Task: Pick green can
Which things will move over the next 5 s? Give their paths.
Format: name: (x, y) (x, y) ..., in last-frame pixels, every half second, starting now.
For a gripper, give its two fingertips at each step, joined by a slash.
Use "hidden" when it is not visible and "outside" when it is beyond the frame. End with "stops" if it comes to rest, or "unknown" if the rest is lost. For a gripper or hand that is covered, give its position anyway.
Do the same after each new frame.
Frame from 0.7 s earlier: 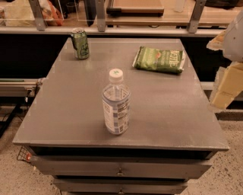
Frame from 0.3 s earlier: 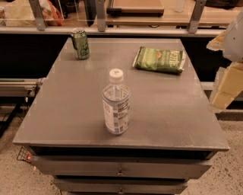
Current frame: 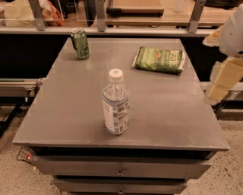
green soda can: (80, 44) (80, 44) (80, 44) (80, 44) (80, 44) (80, 44) (80, 44) (80, 44) (80, 43) (84, 41) (94, 34)
robot gripper: (209, 103)/(207, 93) (185, 85)/(184, 77) (165, 76)/(164, 70) (146, 73)/(147, 66) (127, 70)/(129, 62) (107, 63)/(111, 54) (87, 56)/(93, 46) (72, 51)/(80, 41) (71, 49)/(76, 41) (75, 45)/(77, 40) (86, 39)/(88, 35)

